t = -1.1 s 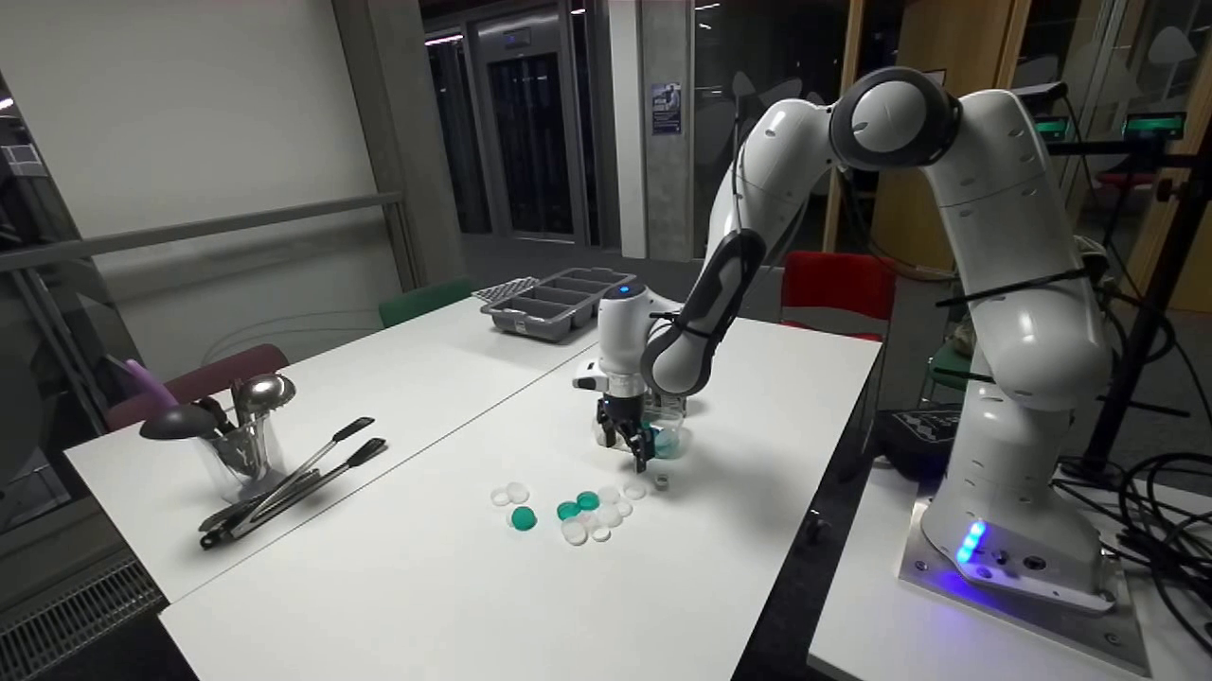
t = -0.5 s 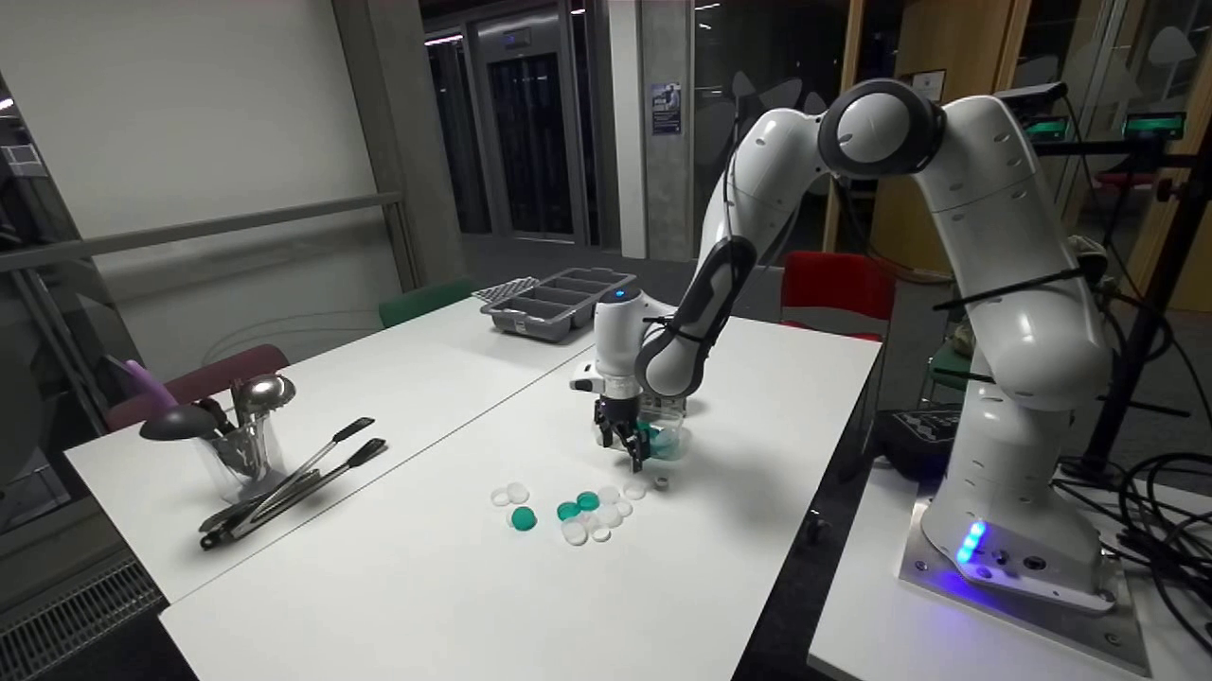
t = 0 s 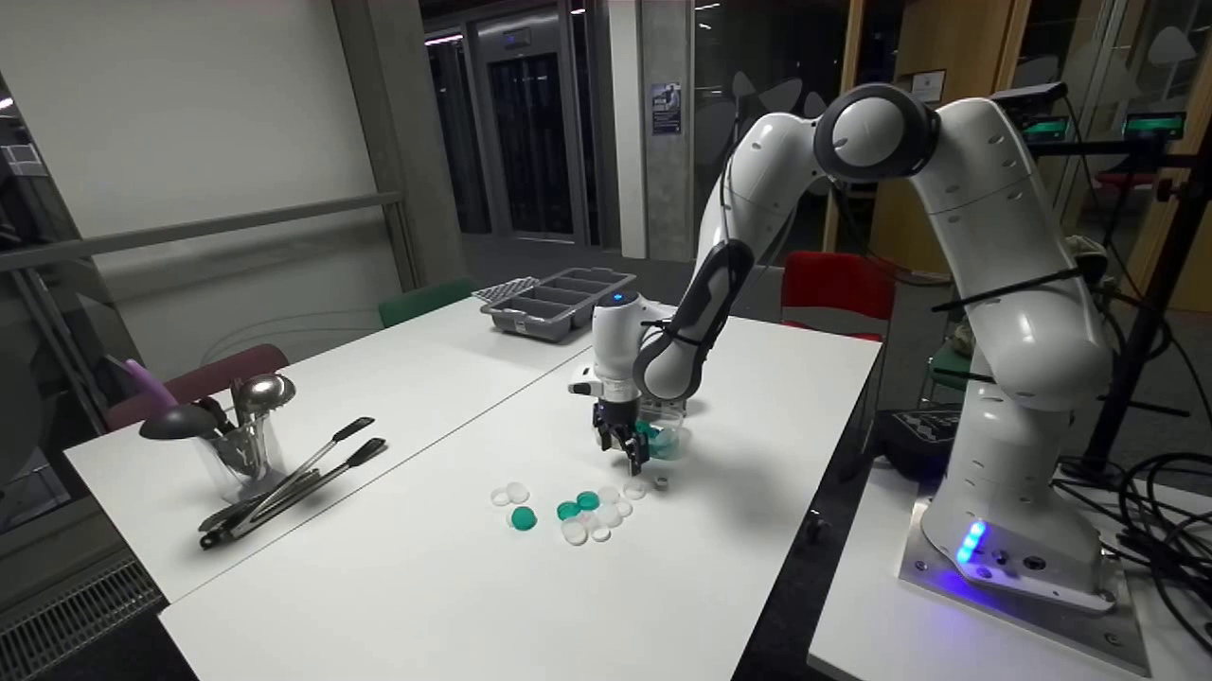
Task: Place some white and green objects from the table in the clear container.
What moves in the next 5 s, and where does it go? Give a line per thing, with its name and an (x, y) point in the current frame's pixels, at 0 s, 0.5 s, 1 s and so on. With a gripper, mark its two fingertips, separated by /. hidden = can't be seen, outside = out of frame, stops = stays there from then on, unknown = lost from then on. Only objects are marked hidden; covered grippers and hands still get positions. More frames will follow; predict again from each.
translucent white cap: (634, 490) (634, 490) (634, 490) (627, 486) (614, 479) (612, 472) (623, 461) (634, 449) (640, 416) (645, 401) (651, 420)
gripper: (607, 449)/(633, 473) (609, 454)/(636, 478) (607, 458)/(634, 482) (600, 466)/(621, 487) (601, 472)/(607, 479) (602, 474)/(604, 476) (611, 471)/(613, 473) (626, 452)/(627, 454) (630, 406)/(631, 408) (644, 389)/(645, 396) (640, 395)/(649, 420)

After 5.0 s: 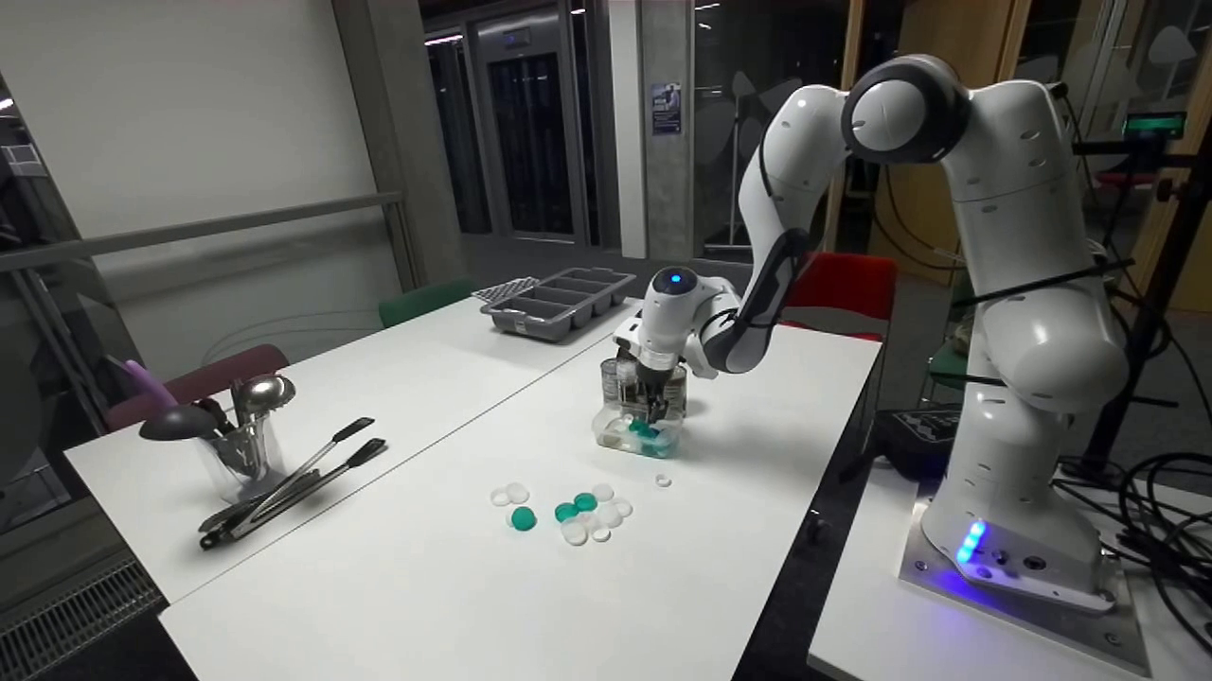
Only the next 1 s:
gripper: (640, 395)/(649, 420) (623, 395)/(643, 429) (602, 399)/(634, 432)

